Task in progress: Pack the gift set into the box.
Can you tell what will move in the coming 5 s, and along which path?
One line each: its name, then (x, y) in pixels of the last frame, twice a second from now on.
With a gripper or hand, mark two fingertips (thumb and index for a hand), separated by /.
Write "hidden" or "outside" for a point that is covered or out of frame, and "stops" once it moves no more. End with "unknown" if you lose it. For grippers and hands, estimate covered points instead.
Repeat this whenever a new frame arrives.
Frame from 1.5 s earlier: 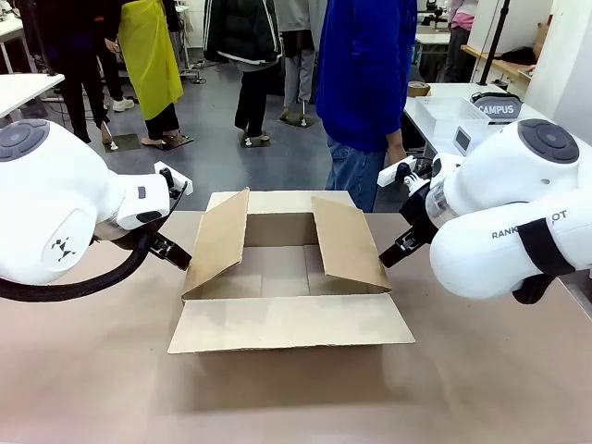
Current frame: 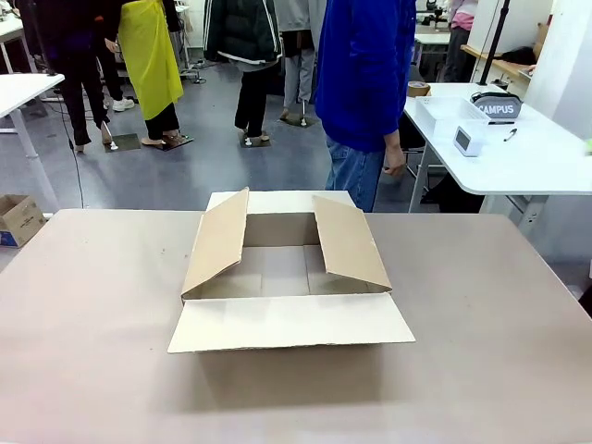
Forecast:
grey CAMPUS pencil case: (497, 107) (497, 107) (497, 107) (497, 107) (494, 65) (462, 86) (450, 105) (447, 112) stops
hand on the left: (401, 170)/(388, 173) (401, 171)/(386, 173) (395, 174)/(380, 175) (388, 177)/(373, 177) (396, 177)/(378, 176) (397, 176)/(381, 175) (397, 176)/(381, 175) (397, 176)/(380, 175) (397, 176)/(380, 175) (395, 177)/(379, 176) (389, 178)/(372, 178)
hand on the right: outside outside outside (483, 104)/(503, 94) (482, 60)/(496, 47) (450, 81)/(463, 70) (436, 98)/(453, 92) (431, 105)/(450, 103) (436, 101)/(453, 99) (463, 96)/(476, 95) (471, 97)/(484, 99)
robot's left gripper: outside outside outside (21, 178)/(26, 202) (174, 197)/(154, 207) (179, 189)/(156, 200) (245, 201)/(199, 206) (246, 209)/(200, 214) (266, 228)/(216, 227) (258, 235)/(210, 231) (252, 236)/(204, 232)
robot's right gripper: outside outside outside (581, 203)/(560, 175) (439, 215)/(406, 211) stops

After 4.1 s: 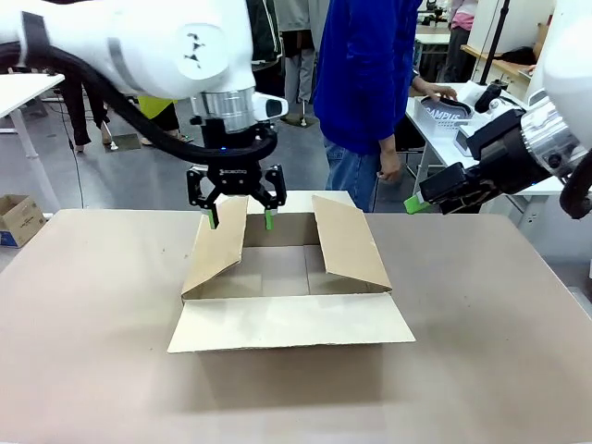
hand on the left: (397, 177)/(379, 176) (395, 178)/(378, 177) (388, 179)/(370, 179) (398, 178)/(381, 177) (398, 178)/(381, 177) (396, 179)/(379, 177) (390, 179)/(373, 179) (385, 180)/(367, 180) outside (399, 179)/(385, 179) (396, 179)/(382, 179)
hand on the right: (438, 99)/(454, 97) (469, 95)/(482, 94) (472, 98)/(485, 100) (458, 97)/(468, 97) (446, 109)/(456, 108) (456, 107)/(469, 105) outside outside outside outside outside
robot's left gripper: (269, 228)/(219, 226) (256, 238)/(208, 233) (246, 234)/(198, 230) (211, 214)/(160, 214) (177, 225)/(125, 233) (165, 244)/(118, 259) stops
robot's right gripper: (440, 212)/(408, 208) (440, 212)/(408, 208) (440, 212)/(408, 208) (440, 212)/(408, 208) (440, 212)/(408, 208) (440, 212)/(408, 208) (440, 212)/(408, 208) (356, 217)/(315, 239) (361, 227)/(320, 253) (344, 237)/(301, 248) (356, 234)/(312, 243)

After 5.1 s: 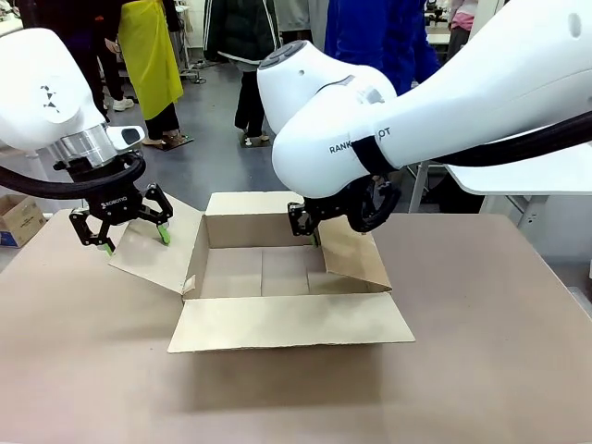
white plastic basket: hidden hidden hidden hidden hidden hidden (433, 111) (428, 117) (412, 126) (390, 134) (368, 142)
small white digital clock: hidden hidden hidden hidden hidden hidden (417, 109) (406, 117) (382, 125) (354, 129) (327, 133)
hand on the left: (396, 179)/(381, 179) (395, 178)/(380, 178) (395, 178)/(378, 177) (396, 176)/(380, 176) (405, 172)/(389, 174) outside (416, 95)/(413, 118) (402, 101)/(400, 127) (378, 107)/(372, 132) (354, 110)/(339, 132) (330, 113)/(307, 132)
hand on the right: outside outside outside (433, 112)/(443, 113) outside outside (427, 87)/(441, 92) (423, 93)/(437, 99) (419, 101)/(432, 110) (415, 109)/(426, 121) (412, 117)/(421, 132)
robot's right gripper: (361, 233)/(317, 243) (398, 211)/(350, 219) (451, 234)/(401, 228) (454, 243)/(404, 235) stops

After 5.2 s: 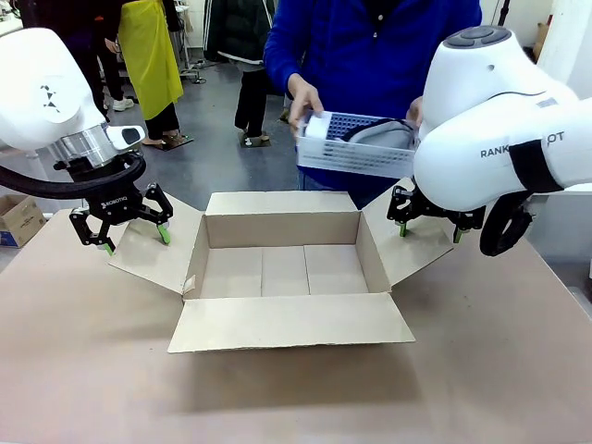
grey CAMPUS pencil case: (379, 140) (326, 187) (302, 238) (301, 267) (301, 267) (301, 267) (301, 267) (301, 267) (301, 267) (301, 267) hidden
white plastic basket: (359, 145) (301, 191) (280, 241) (282, 266) (282, 266) (282, 266) (282, 266) (282, 266) (282, 266) (282, 266) hidden
small white digital clock: (315, 134) (252, 176) (230, 234) (235, 274) (235, 274) (235, 274) (235, 274) hidden hidden hidden hidden
black and clear pen: hidden (265, 203) (266, 237) (270, 268) (270, 268) (270, 268) (270, 268) (270, 268) (270, 268) (270, 268) hidden
hand on the left: (320, 114)/(294, 132) (256, 149)/(226, 165) (229, 203)/(200, 222) (251, 203)/(236, 220) (269, 161)/(269, 170) (237, 199)/(229, 208) (238, 200)/(231, 207) (208, 208)/(215, 221) (179, 216)/(199, 235) (150, 225)/(182, 249) (142, 253)/(188, 281)
hand on the right: (411, 120)/(419, 137) (370, 172)/(380, 184) (352, 218)/(362, 233) (343, 200)/(344, 219) (340, 159)/(332, 171) (355, 203)/(363, 211) (357, 205)/(364, 212) (352, 209)/(367, 219) (348, 213)/(370, 226) (343, 216)/(374, 233) (345, 219)/(323, 211)
robot's left gripper: (166, 242)/(119, 257) (166, 242)/(119, 257) (166, 242)/(119, 257) (166, 242)/(119, 257) (149, 210)/(111, 236) (5, 198)/(19, 247) stops
robot's right gripper: (454, 240)/(404, 233) (454, 240)/(404, 233) (454, 240)/(404, 233) (454, 240)/(404, 233) (460, 217)/(416, 199) (563, 246)/(555, 194) (556, 242)/(543, 192) (561, 243)/(549, 192) stops

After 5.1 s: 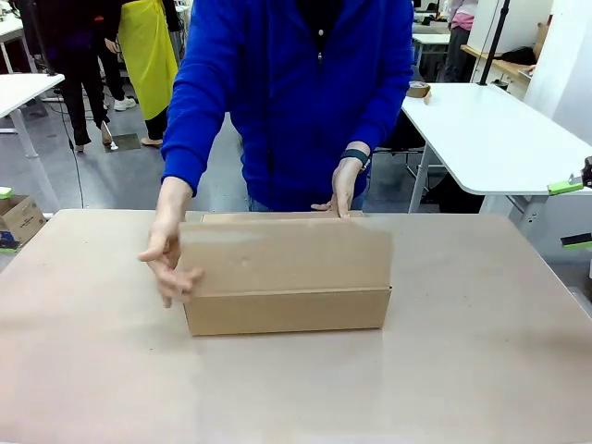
hand on the left: (141, 258)/(189, 288) (216, 259)/(187, 292) (241, 218)/(211, 230) (260, 209)/(229, 226) (260, 213)/(227, 236) stops
hand on the right: (345, 219)/(313, 206) (302, 217)/(287, 205) (338, 248)/(357, 257) (336, 243)/(357, 264) (328, 219)/(352, 244) stops
robot's left gripper: (7, 198)/(16, 246) (7, 198)/(16, 246) (7, 198)/(16, 246) (7, 198)/(16, 246) (7, 198)/(16, 246) (15, 198)/(24, 245) (161, 204)/(158, 234) (184, 171)/(179, 195) (232, 198)/(223, 197) (251, 229)/(244, 209) (257, 276)/(257, 248)
robot's right gripper: (561, 243)/(548, 192) (561, 243)/(548, 192) (561, 243)/(548, 192) (561, 243)/(549, 192) (561, 243)/(549, 192) (551, 242)/(538, 193) (376, 250)/(355, 222) (355, 225)/(347, 207) (355, 203)/(360, 199) (331, 206)/(340, 216) (316, 235)/(323, 260)

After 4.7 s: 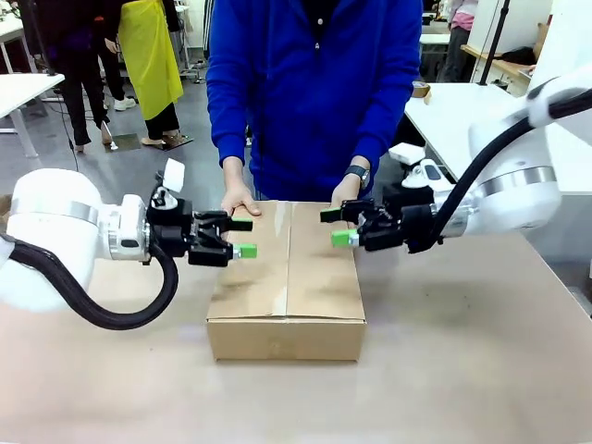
brown tape roll: (417, 90) (417, 90) (417, 90) (417, 90) (417, 90) (417, 90) (413, 86) (407, 79) (373, 106) (347, 126) (330, 134)
hand on the left: (259, 214)/(226, 238) (259, 214)/(226, 238) (259, 215)/(226, 238) (257, 214)/(226, 236) (304, 201)/(292, 209) (308, 199)/(296, 205) (325, 176)/(315, 182) (350, 137)/(343, 147) (340, 120)/(333, 130) (323, 123)/(311, 142) (304, 136)/(292, 155)
hand on the right: (328, 220)/(352, 245) (328, 220)/(352, 245) (327, 220)/(352, 245) (329, 219)/(352, 243) (327, 203)/(335, 209) (385, 135)/(396, 134) (403, 103)/(416, 99) (395, 94)/(410, 92) (379, 100)/(388, 110) (360, 115)/(368, 139) (334, 116)/(343, 138)
robot's left gripper: (257, 254)/(254, 228) (260, 276)/(260, 248) stops
robot's right gripper: (319, 221)/(330, 240) (318, 239)/(320, 265) stops

